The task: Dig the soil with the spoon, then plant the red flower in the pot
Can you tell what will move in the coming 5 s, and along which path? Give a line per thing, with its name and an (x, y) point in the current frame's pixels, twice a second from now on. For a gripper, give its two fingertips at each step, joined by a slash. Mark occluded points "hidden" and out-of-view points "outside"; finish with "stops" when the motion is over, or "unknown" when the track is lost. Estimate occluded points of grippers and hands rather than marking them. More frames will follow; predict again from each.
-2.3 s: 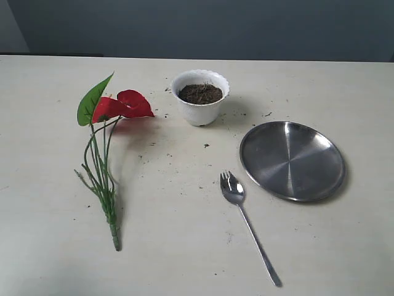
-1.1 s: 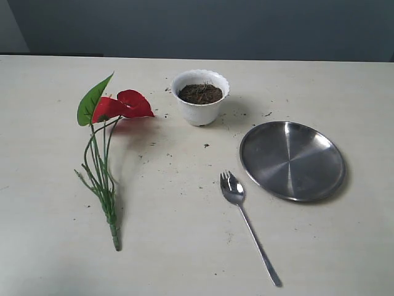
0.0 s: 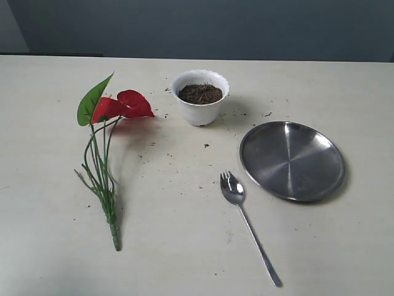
black robot gripper: outside outside (352, 83)/(366, 85) (271, 164)/(284, 159) (260, 188)/(272, 183) (263, 213)/(275, 207) (248, 225)/(261, 220) (245, 225)/(258, 220) (243, 224)/(257, 219) (241, 223)/(255, 218) (239, 222)/(254, 216)

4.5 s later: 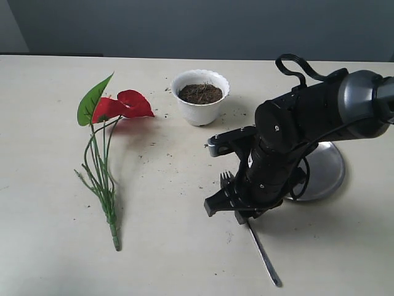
metal spork spoon: (249, 224) (249, 224) (249, 224) (249, 224) (249, 224) (249, 224) (250, 224) (252, 224) (254, 215) (260, 192) (276, 154)
black robot gripper: (241, 223)/(255, 218) (239, 222)/(254, 216) (239, 222)/(254, 216) (240, 224)/(254, 218) (240, 225)/(254, 220) (241, 228)/(255, 222) (244, 228)/(255, 223) (248, 226)/(253, 224) (251, 217)/(256, 215) (258, 195)/(263, 192) (274, 157)/(279, 154)

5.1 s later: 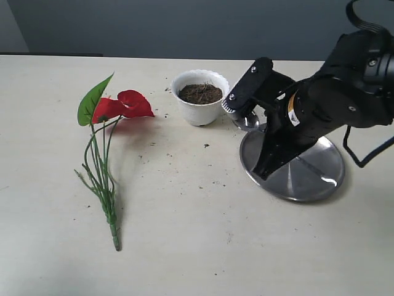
metal spork spoon: (280, 147) (269, 87) (264, 44) (270, 35) (275, 25) (268, 27) (256, 32) (214, 36) (197, 46) (204, 49) (197, 47)
black robot gripper: (278, 149)/(283, 146) (268, 89)/(271, 85) (264, 46)/(266, 42) (271, 37)/(270, 33) (277, 27)/(274, 23) (270, 27)/(266, 25) (259, 32)/(254, 31) (217, 36)/(212, 35) (199, 45)/(194, 44) (206, 49)/(201, 48) (200, 46)/(195, 46)

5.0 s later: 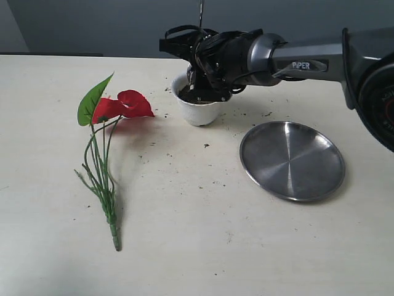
metal spork spoon: (197, 47) (201, 43) (202, 47) (195, 53) (196, 54) (200, 56) (201, 53) (202, 50) (202, 47) (201, 52) (198, 55)
black robot gripper: (199, 46)/(195, 46) (204, 42)/(199, 42) (204, 47)/(199, 46) (198, 52)/(193, 52) (199, 54)/(194, 53) (203, 55)/(198, 55) (204, 53)/(199, 52) (204, 50)/(199, 49) (204, 46)/(199, 46) (203, 52)/(198, 51) (201, 55)/(196, 54)

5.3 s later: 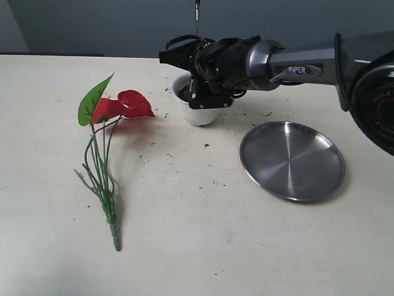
metal spork spoon: (195, 53) (196, 49) (197, 50) (198, 52) (199, 55) (200, 52) (199, 45) (198, 47) (199, 57) (197, 40) (200, 36)
black robot gripper: (198, 52)/(193, 52) (198, 48)/(193, 48) (199, 49)/(194, 49) (200, 51)/(195, 51) (202, 55)/(197, 54) (203, 52)/(198, 51) (202, 44)/(197, 43) (201, 47)/(196, 46) (201, 56)/(196, 55) (199, 39)/(195, 39) (203, 36)/(198, 35)

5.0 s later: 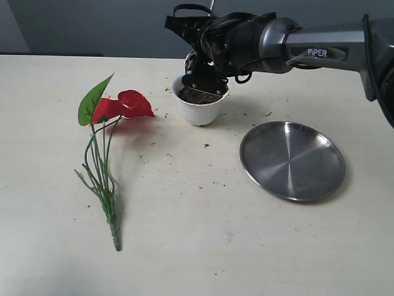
metal spork spoon: (200, 36) (211, 37) (222, 38) (223, 46) (223, 53) (219, 54) (208, 52) (209, 58) (223, 72) (228, 82) (231, 85)
black robot gripper: (203, 36)/(198, 35) (213, 38)/(210, 35) (224, 39)/(221, 36) (225, 47)/(223, 43) (223, 55)/(223, 51) (220, 56)/(220, 51) (208, 54)/(208, 50) (209, 60)/(209, 56) (223, 74)/(224, 70) (228, 84)/(230, 80) (231, 87)/(233, 83)

